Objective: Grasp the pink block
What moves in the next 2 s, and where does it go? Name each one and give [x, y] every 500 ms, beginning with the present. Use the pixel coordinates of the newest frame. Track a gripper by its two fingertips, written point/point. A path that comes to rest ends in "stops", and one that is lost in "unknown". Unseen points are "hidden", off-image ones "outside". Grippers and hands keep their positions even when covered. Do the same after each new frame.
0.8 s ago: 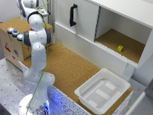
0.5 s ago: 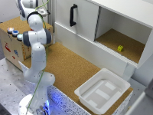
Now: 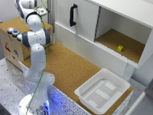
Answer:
gripper: [34, 22]/[30, 24] [37, 23]/[31, 26] [39, 24]/[33, 28] [37, 25]/[35, 26] [42, 23]/[39, 24]

